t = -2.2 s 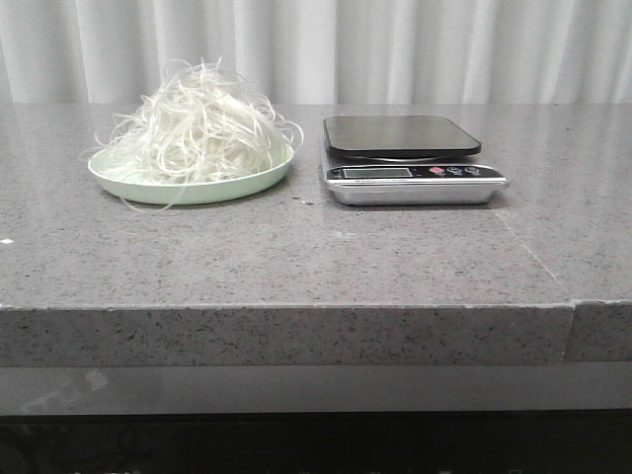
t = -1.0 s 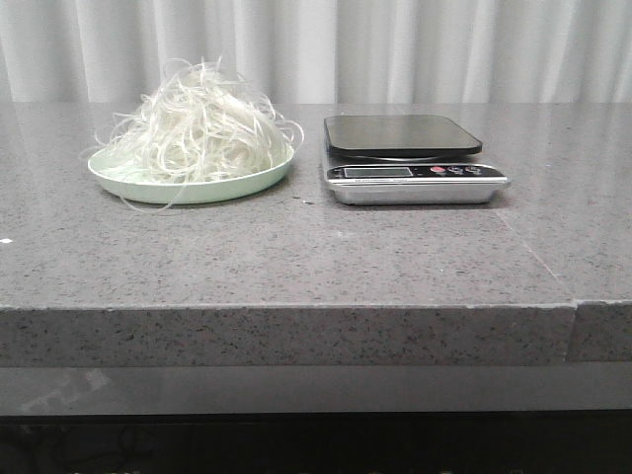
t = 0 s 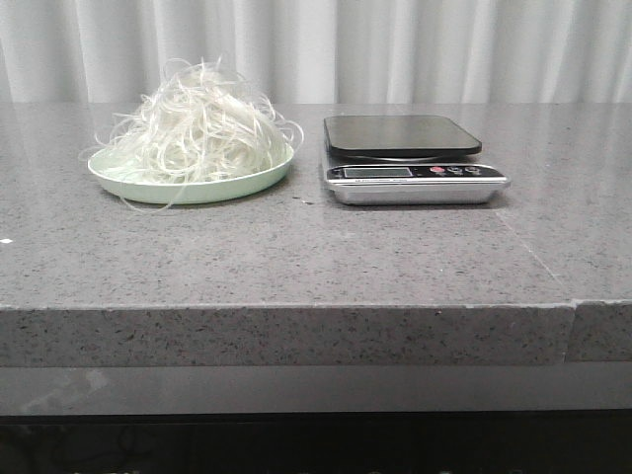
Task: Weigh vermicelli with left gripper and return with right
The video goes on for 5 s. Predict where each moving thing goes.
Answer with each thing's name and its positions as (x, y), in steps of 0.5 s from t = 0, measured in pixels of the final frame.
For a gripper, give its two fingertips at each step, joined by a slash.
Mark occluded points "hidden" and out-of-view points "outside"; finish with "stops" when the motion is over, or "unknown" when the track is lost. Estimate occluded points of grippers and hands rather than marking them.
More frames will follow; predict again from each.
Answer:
white vermicelli bundle: (199, 134) (199, 134) (199, 134) (199, 134) (199, 135) (199, 137) (199, 132) (261, 36) (353, 39) (403, 93) (407, 92)
left gripper: outside outside outside outside (142, 50)/(214, 52) (177, 106)/(241, 112) (187, 97)/(228, 101) outside outside (390, 44)/(428, 49) outside

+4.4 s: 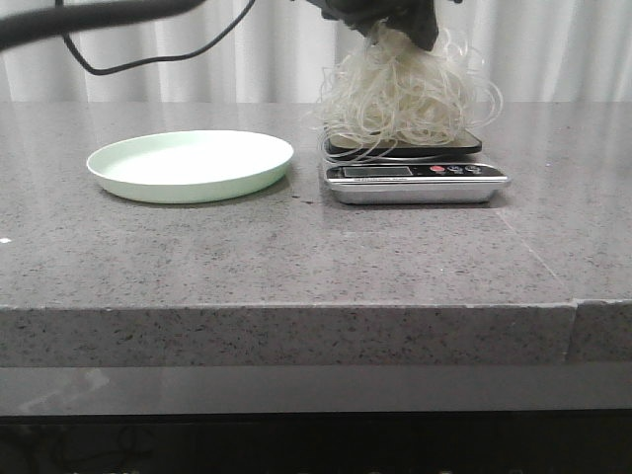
white vermicelli bundle: (403, 93) (406, 92) (409, 91) (409, 91) (409, 91) (409, 91) (409, 93) (409, 96) (315, 61) (201, 32) (185, 100)
right gripper: outside outside outside outside outside (488, 14)/(557, 12) (401, 58)/(455, 54) (399, 84)/(438, 75) outside outside outside

